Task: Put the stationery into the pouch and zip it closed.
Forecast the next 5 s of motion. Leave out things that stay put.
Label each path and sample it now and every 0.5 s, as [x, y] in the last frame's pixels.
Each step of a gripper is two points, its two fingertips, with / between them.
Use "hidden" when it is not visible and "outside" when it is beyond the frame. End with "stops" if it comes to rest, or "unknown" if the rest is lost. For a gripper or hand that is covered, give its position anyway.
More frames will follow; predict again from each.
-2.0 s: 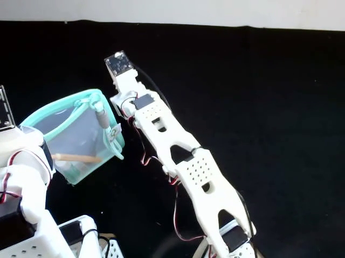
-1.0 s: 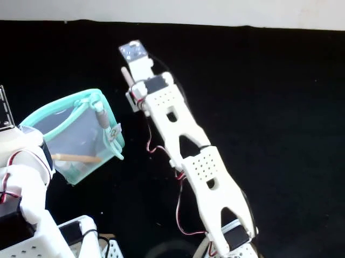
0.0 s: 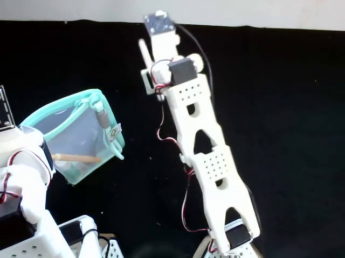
pastel pink and lilac pen: [152, 71] [121, 59] [90, 47] [46, 48] [35, 54] [39, 64] [43, 76] [65, 65] [94, 43] [115, 52] [159, 103]
right gripper: [155, 88]/[161, 85] [121, 76]/[130, 71] [87, 64]/[99, 57] [44, 65]/[57, 57] [35, 76]/[48, 69] [40, 86]/[52, 80] [45, 96]/[57, 89] [66, 86]/[78, 79] [94, 65]/[107, 56] [118, 70]/[129, 60] [167, 118]/[174, 112]

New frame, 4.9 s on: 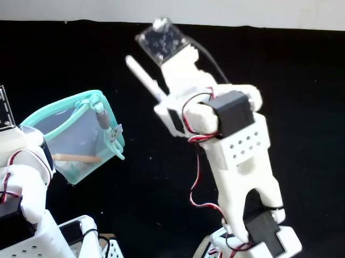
pastel pink and lilac pen: [155, 90] [175, 158] [183, 183] [188, 198] [186, 200] [186, 196] hidden hidden hidden hidden hidden
right gripper: [162, 105]/[170, 99] [184, 169]/[188, 164] [194, 197]/[198, 192] [199, 209]/[203, 204] [197, 211]/[202, 205] [191, 205]/[198, 193] [182, 200]/[190, 188] [175, 196]/[183, 183] [172, 193]/[181, 180] [172, 194]/[180, 183] [173, 193]/[179, 187]

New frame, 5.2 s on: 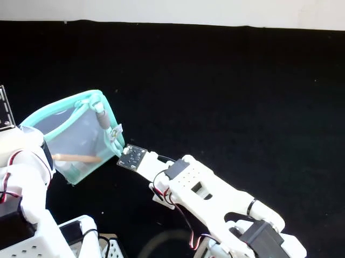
pastel pink and lilac pen: hidden [176, 155] [166, 101] [160, 56] [147, 31] [97, 52] [66, 64] [56, 77] [62, 103] [69, 136] [81, 157]
right gripper: [174, 192]/[178, 188] [167, 148]/[172, 144] [154, 85]/[164, 80] [153, 34]/[166, 31] [145, 5]/[159, 5] [87, 30]/[103, 26] [52, 41]/[68, 36] [40, 55]/[54, 50] [47, 85]/[60, 79] [52, 119]/[64, 111] [59, 117]/[78, 103]

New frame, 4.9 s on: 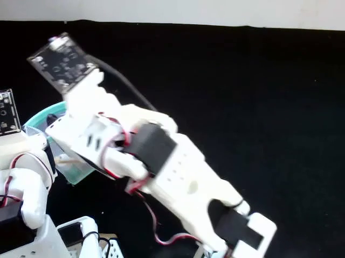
clear pouch with mint trim: [76, 135] [76, 135] [76, 135] [76, 135] [76, 135] [76, 135] [76, 135] [76, 134] [82, 135] [92, 135] [108, 134]
left gripper: [23, 128]/[26, 126] [23, 128]/[26, 126] [23, 128]/[26, 126] [23, 128]/[26, 126] [23, 128]/[26, 126] [22, 127]/[26, 125] [22, 125]/[25, 124] [21, 124]/[25, 123] [35, 118]/[40, 117] [40, 109]/[50, 107] [32, 95]/[52, 92]
right gripper: [49, 117]/[68, 103] [101, 116]/[119, 100] [103, 126]/[119, 112] [105, 137]/[120, 124] [107, 147]/[121, 136] [112, 137]/[123, 127] [118, 127]/[126, 118] [123, 117]/[129, 109] [128, 110]/[135, 101] [136, 103]/[143, 93] [148, 96]/[155, 85]

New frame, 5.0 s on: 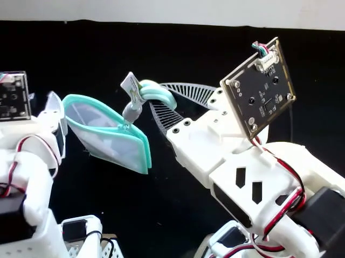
clear pouch with mint trim: [108, 134] [106, 135] [106, 135] [110, 131] [114, 129] [124, 133] [136, 156] [143, 182] [141, 188] [133, 189] [131, 189]
left gripper: [32, 95]/[52, 92] [22, 99]/[33, 97] [15, 124]/[33, 123] [39, 116]/[56, 115] [57, 108]/[74, 108] [74, 103]/[91, 104] [97, 111]/[114, 114] [118, 129]/[134, 135] [126, 136]/[142, 142] [92, 105]/[111, 107] [65, 114]/[91, 115]
right gripper: [148, 96]/[155, 85] [148, 96]/[155, 85] [148, 96]/[155, 85] [148, 96]/[155, 85] [138, 104]/[145, 93] [121, 122]/[127, 109] [119, 130]/[126, 115] [123, 133]/[129, 117] [118, 135]/[125, 121] [115, 135]/[122, 122] [115, 135]/[122, 122]

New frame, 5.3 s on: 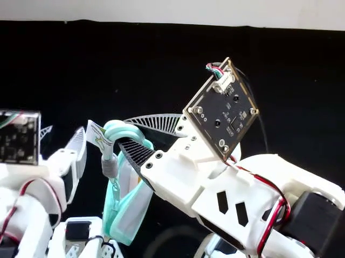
clear pouch with mint trim: [131, 189] [130, 189] [130, 187] [127, 185] [123, 183] [122, 182] [122, 181] [122, 179] [121, 176] stops
left gripper: [52, 126]/[82, 127] [55, 139]/[84, 139] [54, 149]/[84, 149] [58, 159]/[87, 161] [68, 167]/[95, 171] [77, 166]/[101, 173] [81, 164]/[104, 171] [81, 166]/[105, 174] [84, 166]/[106, 175] [88, 165]/[108, 172] [88, 166]/[108, 173]
right gripper: [115, 135]/[122, 122] [117, 127]/[124, 113] [117, 120]/[124, 105] [103, 108]/[110, 93] [92, 92]/[99, 79] [92, 84]/[100, 71] [93, 81]/[101, 69] [97, 74]/[106, 62] [100, 70]/[109, 59] stops

